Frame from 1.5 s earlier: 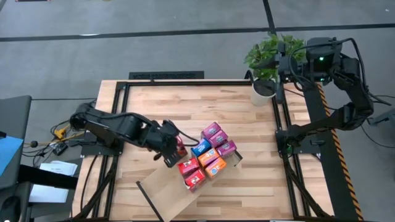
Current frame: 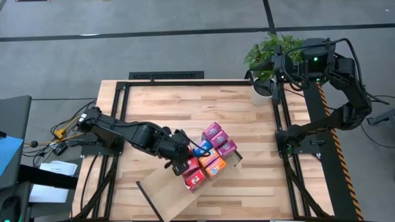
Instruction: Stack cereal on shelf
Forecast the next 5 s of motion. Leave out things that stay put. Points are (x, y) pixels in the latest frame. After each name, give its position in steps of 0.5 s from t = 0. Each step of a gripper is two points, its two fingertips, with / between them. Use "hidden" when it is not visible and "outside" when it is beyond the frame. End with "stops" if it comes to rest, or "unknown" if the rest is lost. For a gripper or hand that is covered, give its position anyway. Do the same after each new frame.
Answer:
robot's left gripper: (181, 150)/(185, 156) (181, 148)/(186, 159) (180, 148)/(186, 161) (185, 140)/(191, 154) (164, 86)/(171, 102) (162, 92)/(163, 105) (147, 97)/(148, 107) (148, 106)/(150, 114) (153, 112)/(155, 120) stops
robot's right gripper: (247, 83)/(248, 69) (247, 83)/(248, 69) (247, 83)/(248, 69) (255, 75)/(256, 60) (283, 87)/(282, 72) (266, 102)/(265, 90) (266, 107)/(266, 96) (259, 117)/(256, 108) (250, 107)/(254, 101) stops

